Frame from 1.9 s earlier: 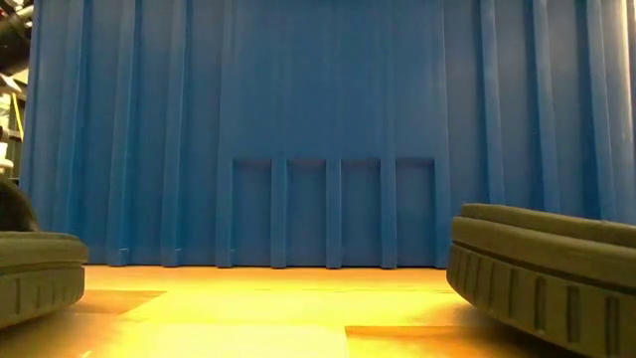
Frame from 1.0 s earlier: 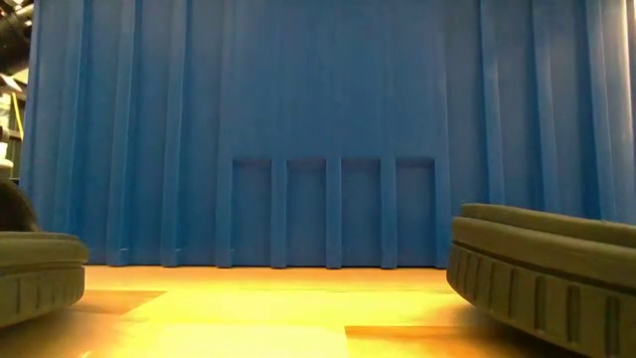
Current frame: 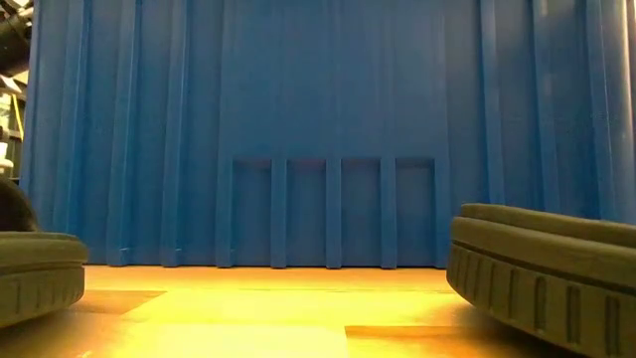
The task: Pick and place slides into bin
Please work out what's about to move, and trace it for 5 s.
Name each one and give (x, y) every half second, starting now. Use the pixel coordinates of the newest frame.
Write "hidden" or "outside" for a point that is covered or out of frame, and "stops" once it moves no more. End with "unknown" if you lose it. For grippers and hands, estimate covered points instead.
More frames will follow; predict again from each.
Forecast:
dark slide sandal: (549, 275) (549, 275) (549, 275) (550, 257) (553, 287) (599, 296) hidden hidden hidden hidden hidden

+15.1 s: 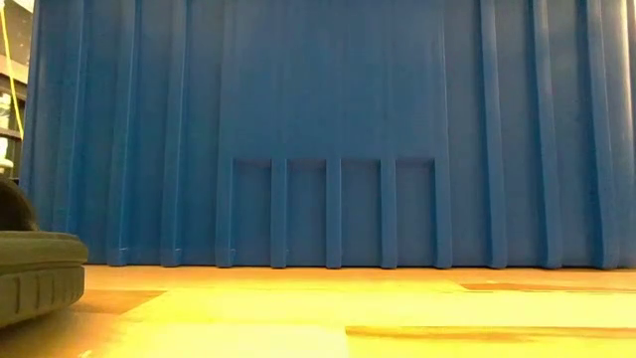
dark slide sandal: (38, 261) (38, 261) (38, 259) (41, 230) (63, 111) hidden hidden hidden hidden hidden hidden

